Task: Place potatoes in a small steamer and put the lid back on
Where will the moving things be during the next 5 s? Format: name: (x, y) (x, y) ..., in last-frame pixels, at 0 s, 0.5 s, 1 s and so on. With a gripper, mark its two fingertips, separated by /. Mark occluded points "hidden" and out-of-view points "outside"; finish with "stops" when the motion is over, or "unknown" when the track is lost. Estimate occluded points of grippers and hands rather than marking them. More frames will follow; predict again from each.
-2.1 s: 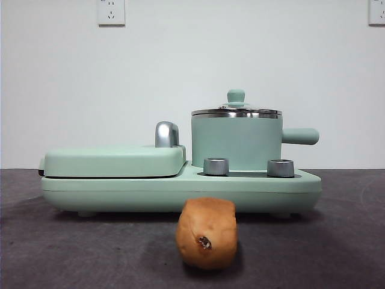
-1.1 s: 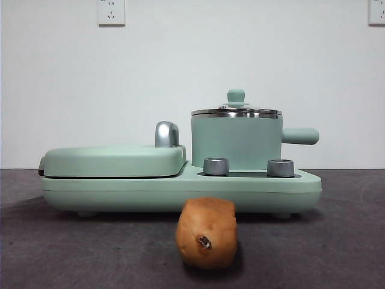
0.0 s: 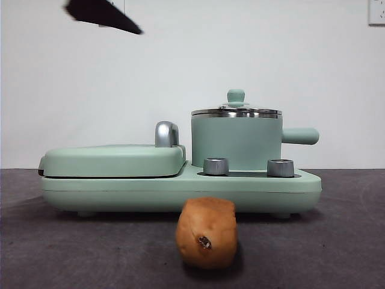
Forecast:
orange-brown potato: (206, 233) (206, 233) (206, 233) (206, 233) (206, 233) (206, 233) (206, 233) (206, 233) (207, 233) (208, 233) (201, 182)
glass lid with green knob: (236, 107) (236, 107) (236, 107) (237, 107) (236, 102) (220, 68) (156, 22) (103, 3) (74, 2) (57, 0) (50, 0)
left gripper: (143, 33)/(177, 0) (195, 61)/(233, 34) (221, 88)/(258, 75) (229, 101)/(261, 94) (228, 96)/(247, 95) (211, 57)/(232, 55) (171, 18)/(192, 18) outside outside outside outside
right gripper: outside outside outside outside outside outside (274, 51)/(330, 83) (185, 166)/(261, 184) (166, 218)/(243, 224) (170, 237)/(238, 235) (172, 191)/(225, 184)

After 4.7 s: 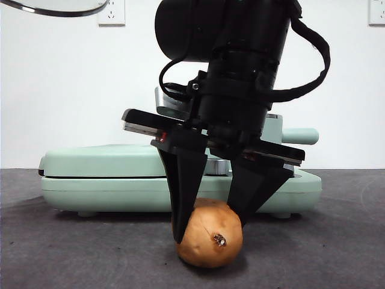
orange-brown potato: (209, 233) (195, 137) (221, 68) (238, 107) hidden hidden hidden hidden hidden hidden hidden
glass lid with green knob: (51, 0) (48, 0) (48, 0) (49, 0) (50, 0) (51, 0) (63, 0) (91, 1) (148, 17) (193, 57) (230, 92)
left gripper: outside outside outside outside outside outside outside outside outside (182, 44)/(204, 40) (220, 83)/(240, 81)
right gripper: (178, 243)/(236, 233) (167, 146)/(217, 141) (202, 72)/(238, 71) (222, 109)/(249, 107) (224, 133)/(251, 131) (213, 102)/(250, 109) (226, 41)/(268, 54) (305, 10)/(355, 20) outside outside outside

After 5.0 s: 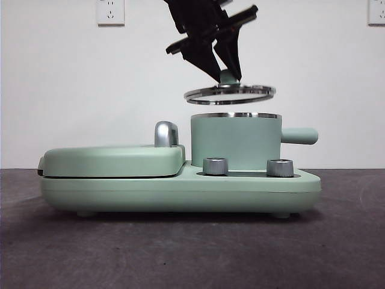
glass lid with green knob: (230, 92) (234, 105) stops
left gripper: (220, 82)/(240, 81) (226, 100)/(245, 99) (228, 101)/(247, 100) (228, 102)/(247, 101) (208, 76)/(238, 69) (158, 25)/(191, 9) (77, 9)/(110, 0) outside outside outside outside

